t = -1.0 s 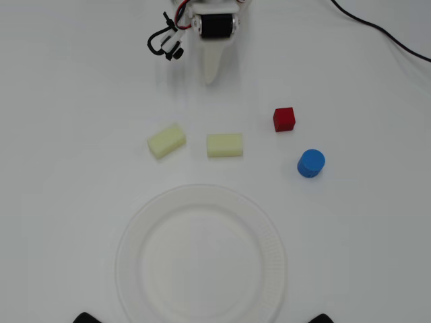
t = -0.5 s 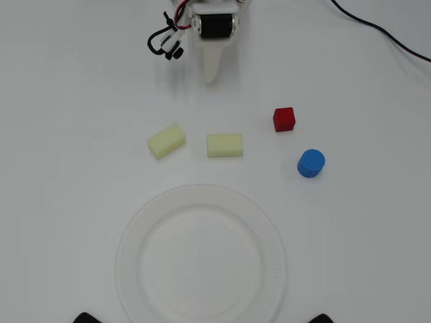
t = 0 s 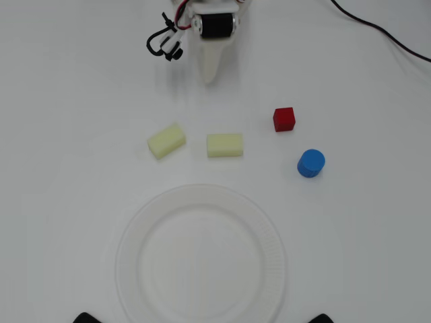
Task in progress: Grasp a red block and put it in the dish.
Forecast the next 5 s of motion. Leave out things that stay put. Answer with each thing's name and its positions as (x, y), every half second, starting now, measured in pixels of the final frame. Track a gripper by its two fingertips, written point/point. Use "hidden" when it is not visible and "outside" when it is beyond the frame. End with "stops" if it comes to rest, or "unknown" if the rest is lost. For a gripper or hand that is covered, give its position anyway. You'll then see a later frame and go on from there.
red block: (284, 119) (284, 119) (284, 119) (284, 119) (284, 119) (281, 116) (272, 112) (244, 140) (210, 200) (212, 226) (215, 229)
white gripper: (208, 82)/(207, 79) (211, 67)/(211, 64) (274, 99)/(265, 88) (299, 118)/(280, 96) (298, 129)/(278, 105) (292, 131)/(276, 111) (282, 124)/(270, 112) (253, 154)/(241, 140) (217, 216)/(207, 199) (219, 243)/(210, 226) (219, 244)/(211, 220)

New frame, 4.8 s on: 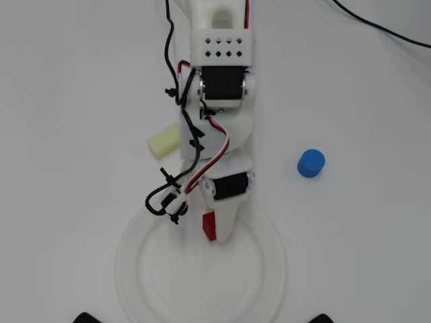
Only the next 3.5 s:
white gripper: (222, 242)/(212, 225) (216, 246)/(209, 213) (236, 120)/(210, 96) (226, 90)/(209, 75) (218, 88)/(210, 79) (211, 84)/(211, 81) stops

